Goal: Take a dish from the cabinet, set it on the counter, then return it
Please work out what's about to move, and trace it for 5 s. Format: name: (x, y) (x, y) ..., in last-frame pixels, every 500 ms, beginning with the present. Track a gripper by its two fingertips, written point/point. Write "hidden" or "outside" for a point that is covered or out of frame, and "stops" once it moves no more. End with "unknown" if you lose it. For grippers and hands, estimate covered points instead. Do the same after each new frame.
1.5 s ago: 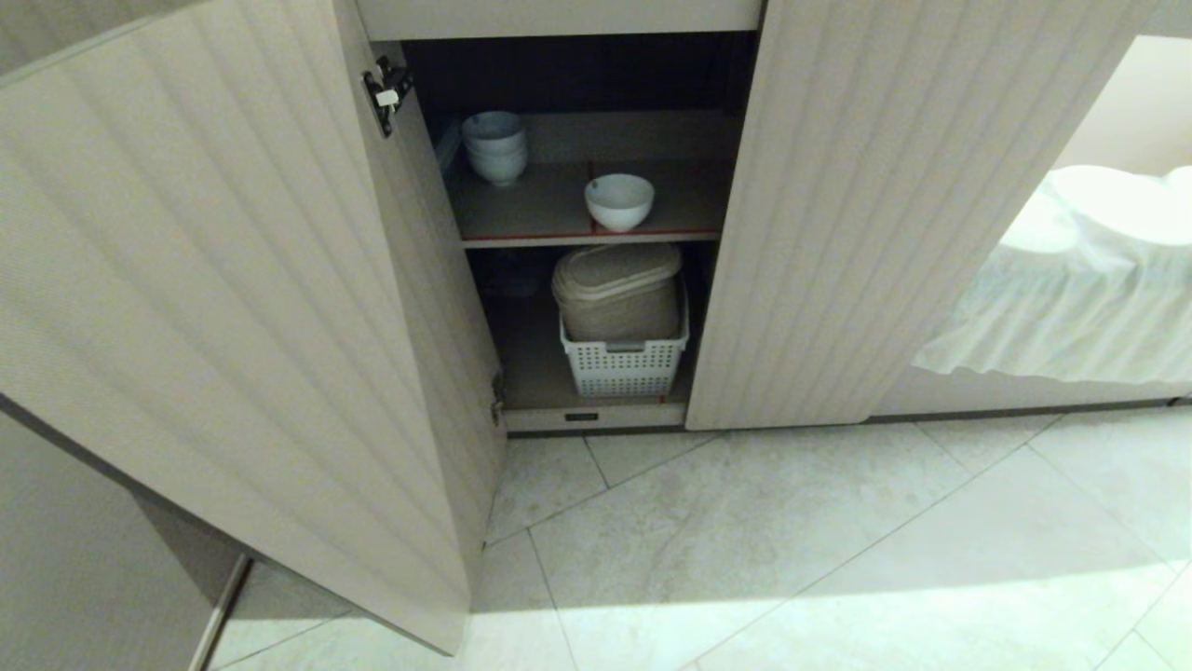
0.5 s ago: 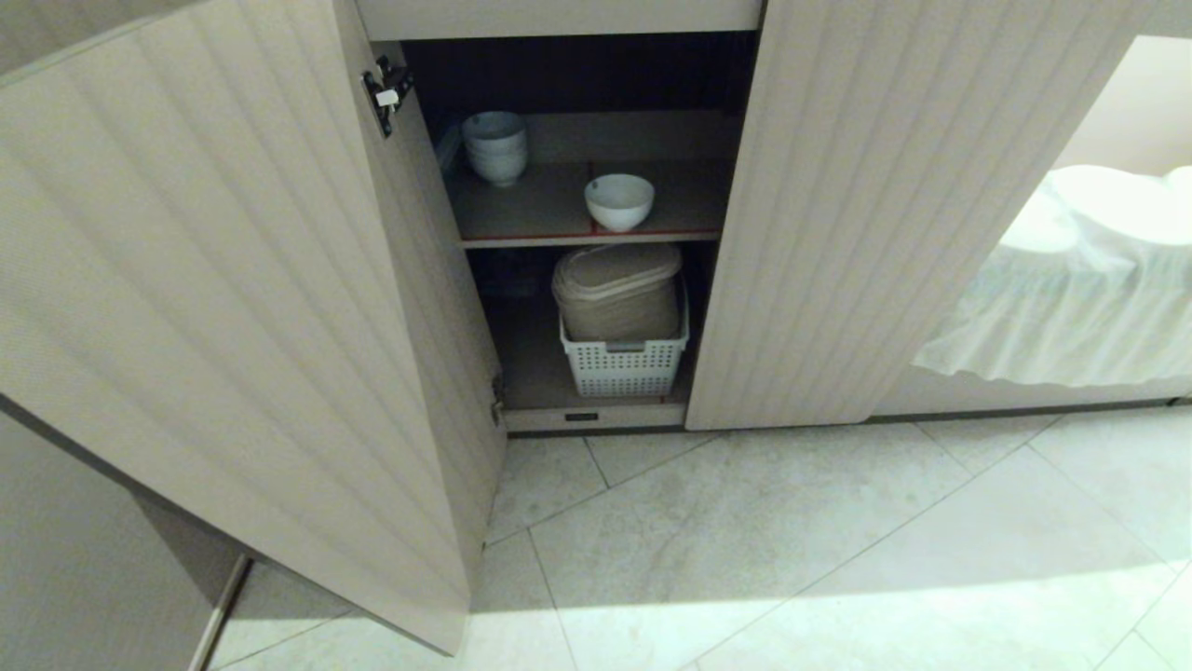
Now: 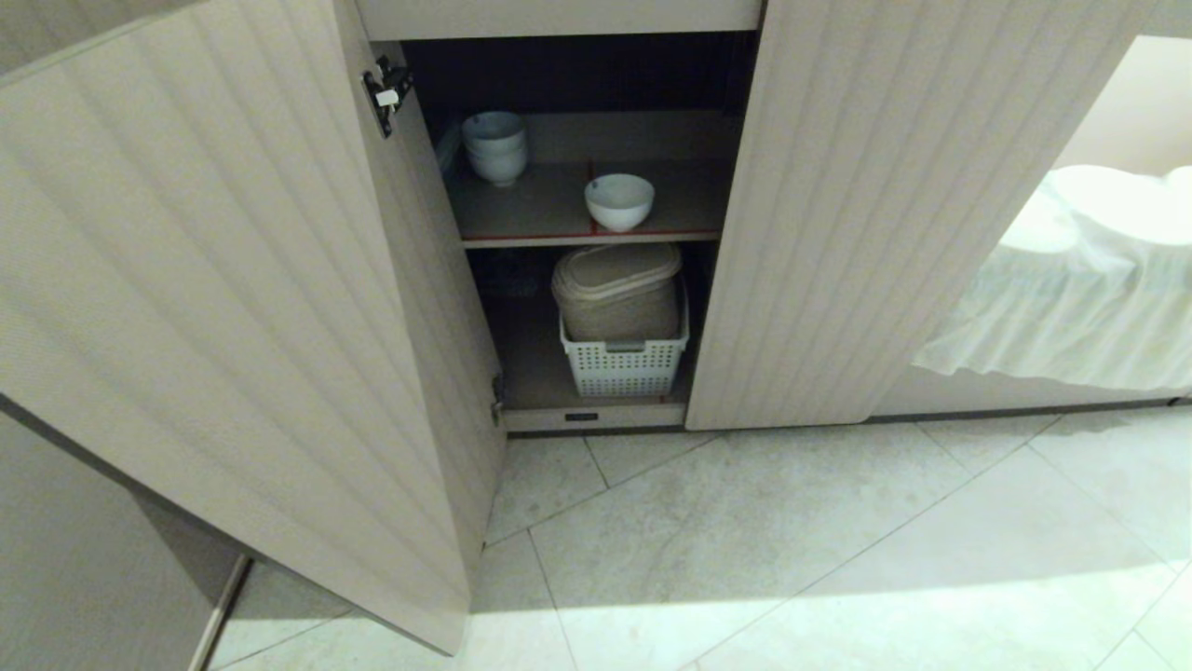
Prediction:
white bowl: (620, 201) (603, 201) (586, 201) (566, 201) (502, 203) (456, 203) (440, 203) (440, 203) (440, 203) (429, 223) (411, 260)

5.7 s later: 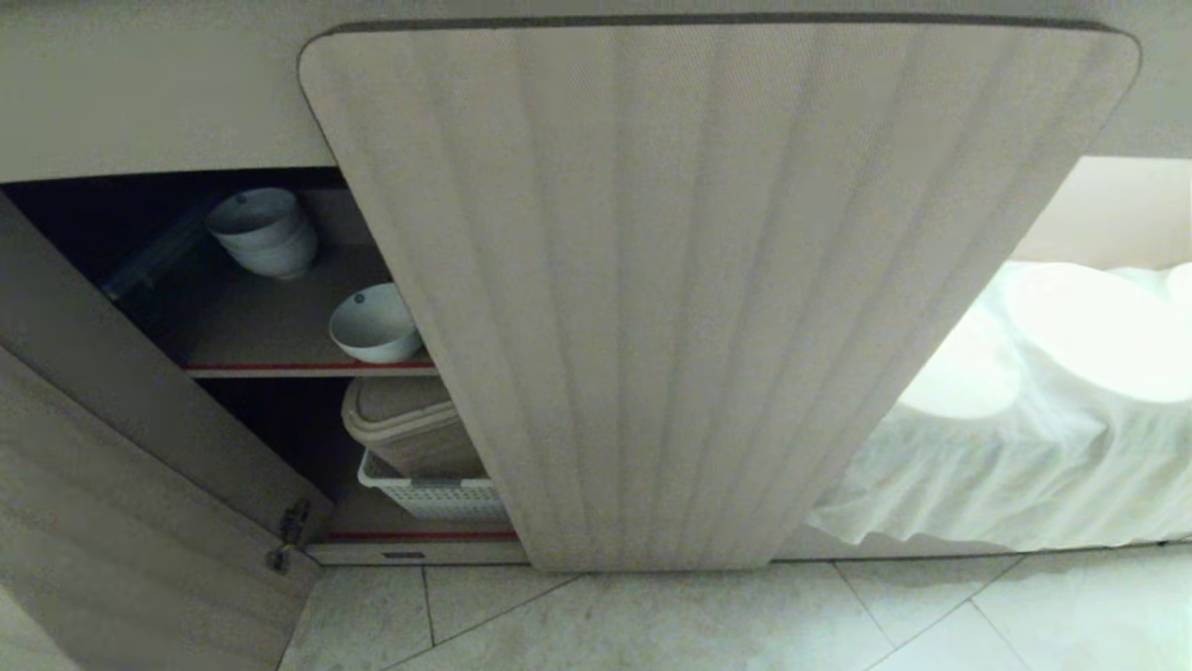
robot's left gripper: outside outside outside outside outside outside outside (120, 580)/(123, 579) (203, 561)/(205, 559) (261, 484)/(263, 482) (280, 441)/(282, 439)

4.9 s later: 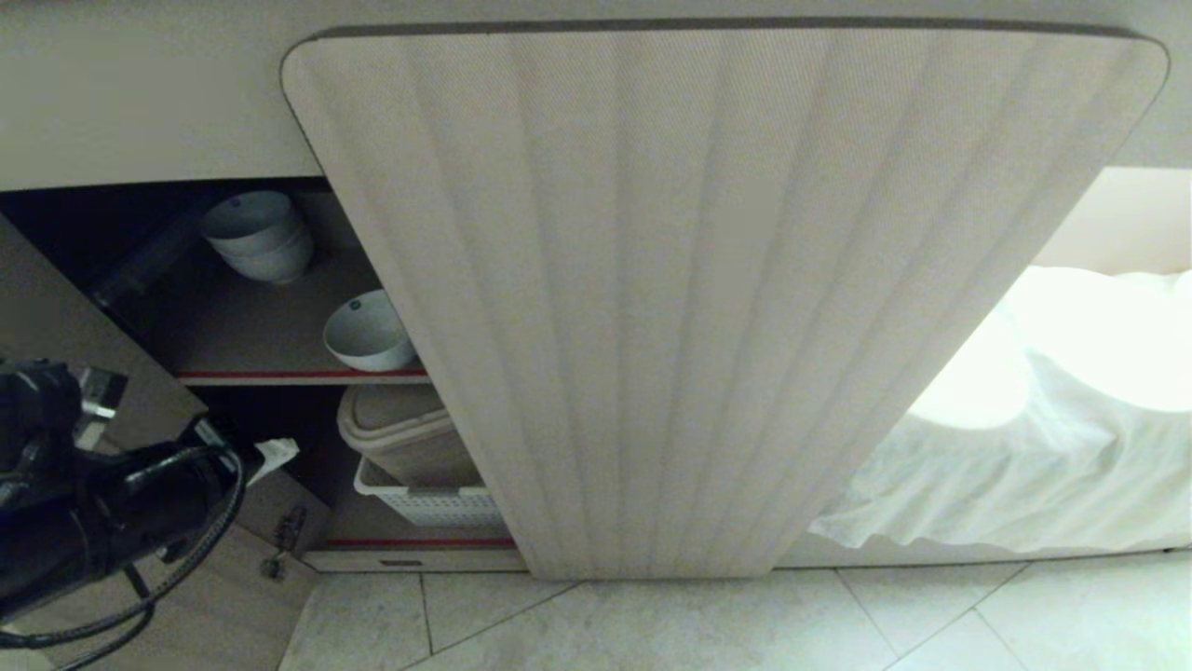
robot's left gripper: (278, 445)/(280, 443) (289, 422)/(291, 420) (295, 407)/(297, 405) (287, 390)/(289, 388) (296, 381)/(297, 379) (285, 395)/(307, 367) (273, 407)/(316, 350) (278, 421)/(331, 355) (285, 436)/(346, 376) (288, 407)/(348, 346) (296, 385)/(354, 324)

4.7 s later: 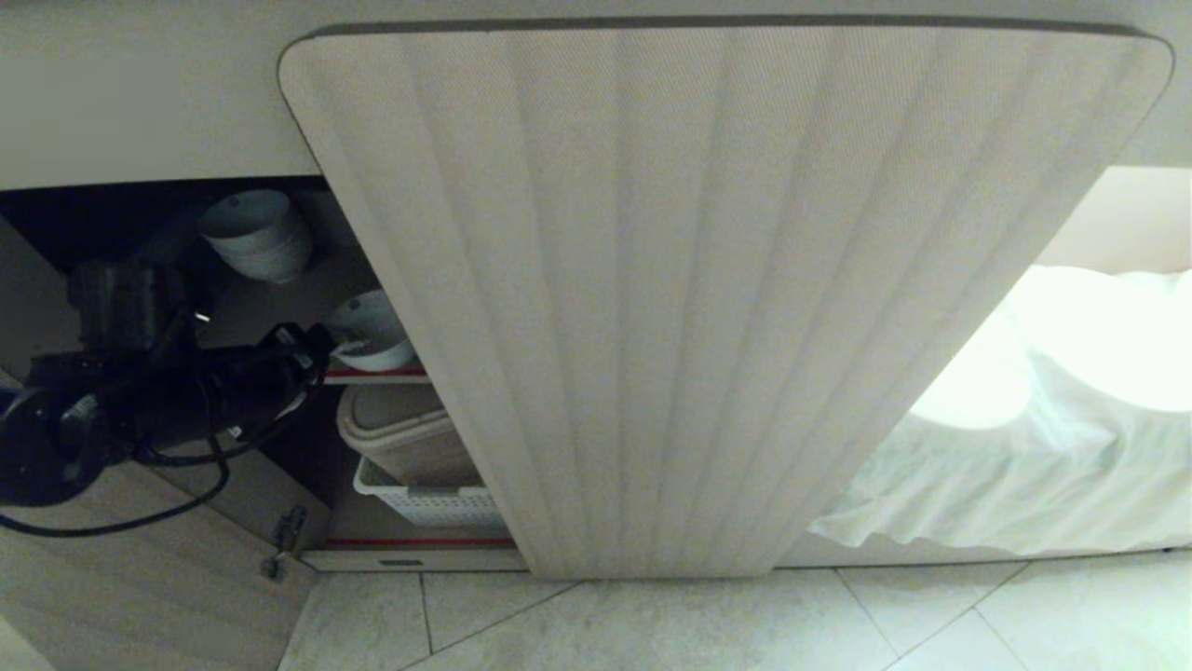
white bowl: (372, 332) (372, 332) (372, 332) (372, 332) (372, 332) (372, 332) (374, 332) (376, 333) (376, 352) (372, 374) (364, 396)
robot's left gripper: (290, 396)/(349, 335) (300, 381)/(357, 322) (306, 382)/(365, 326) (309, 378)/(367, 323) (310, 378)/(368, 324) (323, 366)/(357, 334) (336, 345)/(340, 341) (337, 350)/(341, 347) (336, 376)/(340, 373) (328, 409)/(332, 406) (320, 415)/(324, 411)

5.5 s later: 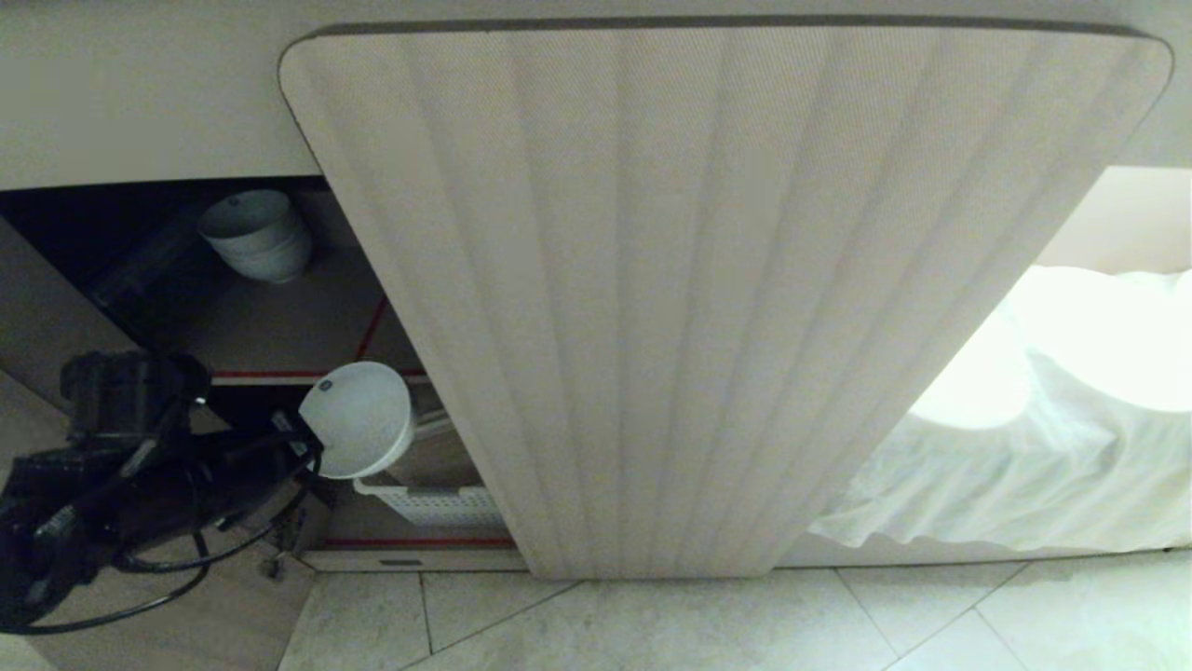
white bowl: (356, 419) (331, 484) (302, 587) hidden hidden hidden hidden hidden hidden hidden hidden
robot's left gripper: (311, 444)/(316, 440) (284, 503)/(289, 499) (250, 591)/(257, 588) outside outside outside stops

